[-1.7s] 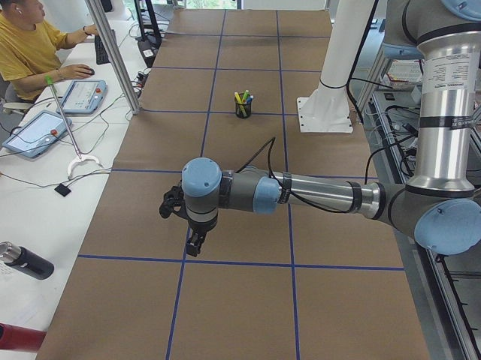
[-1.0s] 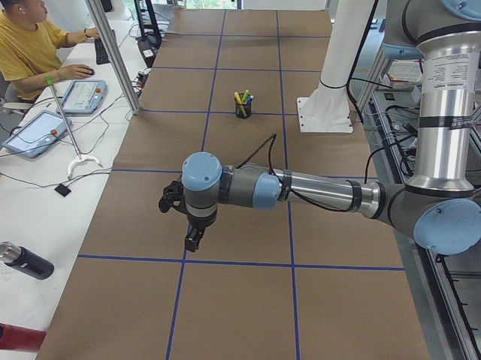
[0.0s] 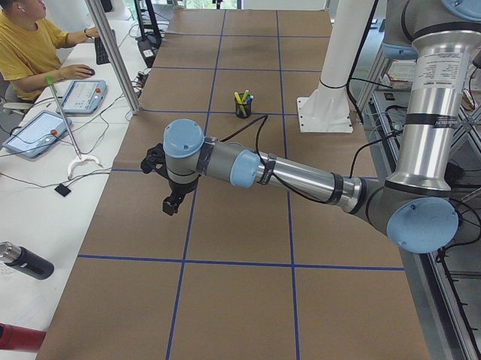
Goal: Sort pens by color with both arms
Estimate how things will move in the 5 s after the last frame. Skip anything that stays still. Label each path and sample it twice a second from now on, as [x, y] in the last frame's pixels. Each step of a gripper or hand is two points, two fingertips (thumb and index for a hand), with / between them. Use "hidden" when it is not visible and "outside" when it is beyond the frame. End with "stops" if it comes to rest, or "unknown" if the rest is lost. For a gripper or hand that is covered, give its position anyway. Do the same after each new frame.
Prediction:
robot's left gripper: [174, 209]/[191, 187] [174, 192]/[190, 171] [175, 176]/[188, 155] [177, 172]/[190, 152] stops
robot's right gripper: [218, 10]/[214, 5] [212, 27]/[210, 22] [214, 42]/[215, 38] [223, 65]/[225, 58] [236, 81]/[239, 71] [247, 91]/[249, 84] [251, 96]/[252, 88] [249, 100]/[251, 94] stops

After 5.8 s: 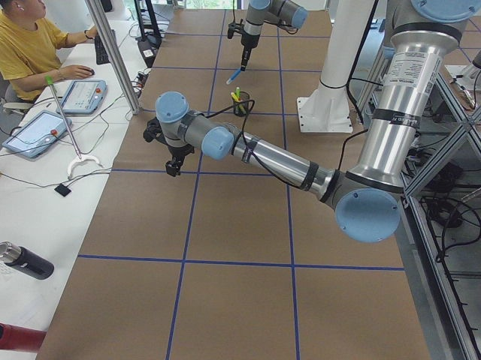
blue marker: [234, 76] [212, 73] [202, 77] [194, 82] [186, 88] hidden hidden hidden [189, 96] stops
robot's left gripper: [178, 173]/[191, 153] [178, 173]/[191, 153] [178, 172]/[191, 152] [179, 170]/[192, 150] [179, 169]/[192, 149] [179, 168]/[192, 148] [180, 152]/[190, 132] [200, 123]/[204, 104] [221, 112]/[224, 95] [231, 108]/[232, 94] [234, 105]/[235, 96]
robot's right gripper: [242, 71]/[243, 69] [221, 69]/[221, 67] [195, 79]/[195, 77] [187, 84]/[188, 82] [193, 88]/[193, 86] [193, 91]/[195, 84] [189, 85]/[192, 76] [193, 73]/[195, 65] [203, 56]/[204, 47] [207, 51]/[206, 42] [207, 51]/[206, 43]

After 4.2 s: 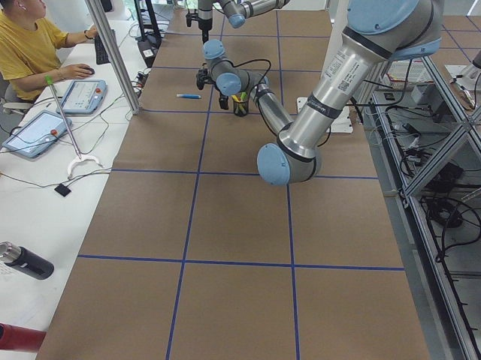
robot's left gripper: [226, 109]/[228, 93] [231, 107]/[232, 96] [236, 103]/[236, 96] [240, 101]/[241, 95] [242, 101]/[242, 96] [244, 95]/[244, 91] [244, 88]/[245, 85] [235, 84]/[235, 80] [222, 83]/[222, 79] [203, 85]/[202, 81] [189, 88]/[188, 84]

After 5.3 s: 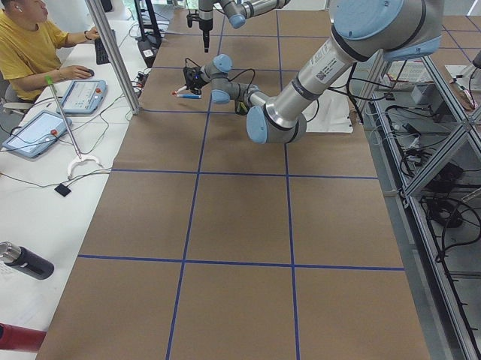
white marker with red cap: [183, 89] [184, 92] [185, 96] stops
robot's left gripper: [187, 89]/[186, 86] [186, 91]/[185, 88] [187, 95]/[186, 91] [191, 97]/[187, 85] [196, 91]/[192, 75] [202, 91]/[200, 76] [205, 99]/[208, 83] [201, 115]/[208, 98] [200, 119]/[207, 102] stops
robot's right gripper: [207, 52]/[206, 44] [207, 53]/[207, 45] [207, 53]/[207, 45] [207, 54]/[207, 45] [207, 53]/[206, 45] [208, 54]/[209, 47] [219, 63]/[221, 56] [229, 75]/[232, 68] [239, 86]/[241, 78] [244, 90]/[242, 85] [244, 92]/[242, 88]

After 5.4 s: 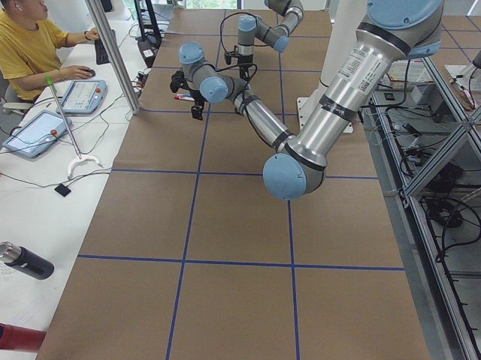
green highlighter: hidden hidden hidden [243, 77] hidden hidden hidden [178, 97] [179, 99] [182, 102] [184, 105]
hand on the left: [84, 70]/[92, 71] [84, 70]/[92, 71] [84, 69]/[91, 71] [84, 69]/[91, 71] [81, 69]/[89, 69] [68, 58]/[73, 56] [37, 25]/[34, 21] [35, 25]/[31, 22] [37, 28]/[35, 24] [44, 34]/[45, 28] [50, 39]/[55, 32]
hand on the right: [95, 40]/[101, 37] [95, 40]/[101, 37] [95, 40]/[101, 37] [95, 40]/[101, 37] [95, 40]/[101, 37] [95, 40]/[101, 37] [95, 39]/[100, 35] [94, 39]/[100, 35] [87, 40]/[91, 35] [74, 42]/[75, 36] [60, 43]/[58, 37]
robot's right gripper: [244, 92]/[243, 89] [244, 91]/[243, 89] [245, 90]/[244, 89] [246, 77]/[246, 76] [234, 64]/[234, 63] [203, 70]/[204, 68] [183, 81]/[185, 79] [182, 92]/[183, 90] [186, 97]/[187, 95] [186, 98]/[189, 94] [182, 93]/[189, 84]

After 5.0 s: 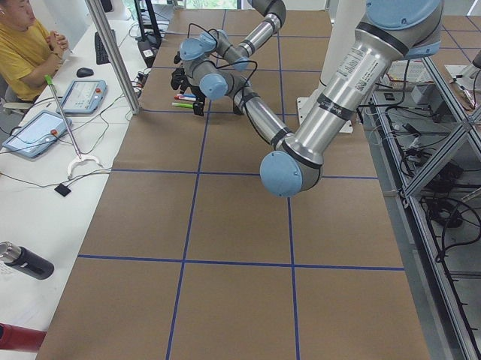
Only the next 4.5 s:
hand on the left: [50, 39]/[55, 32] [54, 39]/[57, 33] [57, 39]/[60, 33] [66, 45]/[73, 41] [70, 48]/[79, 45] stops
hand on the right: [60, 43]/[58, 37] [61, 42]/[58, 36] [62, 40]/[58, 36] [70, 46]/[71, 50] [73, 48]/[76, 56] stops
robot's left gripper: [202, 115]/[208, 98] [213, 101]/[215, 84] [223, 93]/[223, 78] [225, 89]/[224, 77] [235, 91]/[234, 83] [237, 92]/[236, 86] stops
robot's right gripper: [182, 93]/[189, 84] [187, 75]/[190, 67] [193, 58]/[195, 52] [198, 49]/[198, 44] stops

